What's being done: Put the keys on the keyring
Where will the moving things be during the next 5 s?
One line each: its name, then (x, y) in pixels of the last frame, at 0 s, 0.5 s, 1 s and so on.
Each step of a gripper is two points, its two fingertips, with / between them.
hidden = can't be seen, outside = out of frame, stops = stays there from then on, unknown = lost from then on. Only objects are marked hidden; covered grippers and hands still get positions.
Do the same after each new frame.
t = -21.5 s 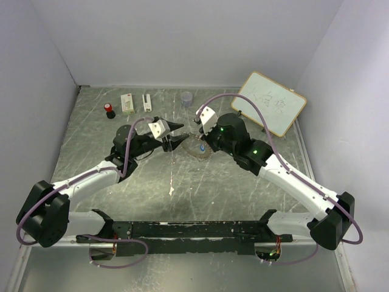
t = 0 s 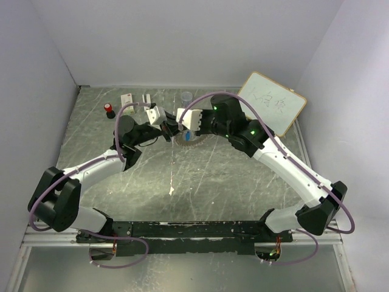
large metal disc with keyrings: (191, 135) (190, 136) (189, 137) (188, 136) (188, 135) (187, 130) (186, 124) (187, 114) (188, 116) stops
key with blue tag: (187, 135) (184, 136) (181, 137) (180, 135) (179, 133) (179, 129) (180, 124) (193, 117) stops
robot's left gripper: (192, 121)/(192, 121) (191, 122)/(191, 122) (184, 122)/(184, 122) (184, 123)/(184, 123) (185, 119)/(185, 119) (186, 115)/(186, 115) (186, 112)/(186, 112) (187, 100)/(186, 118) (184, 99)/(185, 117) (183, 92)/(188, 110) (185, 96)/(191, 109)
robot's right gripper: (200, 116)/(201, 115) (202, 116)/(202, 115) (197, 118)/(197, 117) (196, 120)/(196, 118) (193, 117)/(193, 116) (193, 113)/(193, 112) (192, 111)/(192, 110) (197, 106)/(198, 105) (202, 101)/(202, 100) (201, 101)/(202, 100) (195, 99)/(195, 98)

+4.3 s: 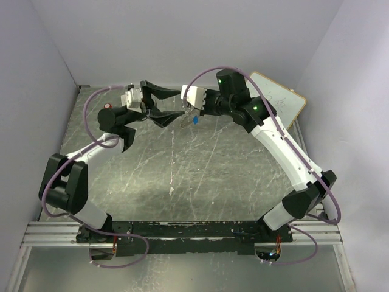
key with blue tag: (195, 119) (194, 119) (193, 118) (192, 117) (191, 117) (190, 116) (189, 115) (188, 114) (187, 114) stops
robot's left gripper: (181, 93)/(185, 112) (184, 94)/(191, 109) (184, 96)/(190, 105) (186, 96)/(190, 103) (190, 97)/(194, 106) (191, 100)/(191, 100) (189, 102)/(189, 102) (187, 103)/(187, 103) (183, 95)/(190, 109) (183, 92)/(190, 107) (187, 93)/(192, 105)
robot's right gripper: (203, 102)/(203, 101) (197, 100)/(197, 99) (194, 99)/(194, 98) (193, 99)/(194, 98) (193, 96)/(193, 95) (194, 96)/(194, 95) (199, 96)/(199, 95) (199, 98)/(200, 97) (201, 94)/(202, 93) (199, 96)/(200, 95) (195, 98)/(196, 97)

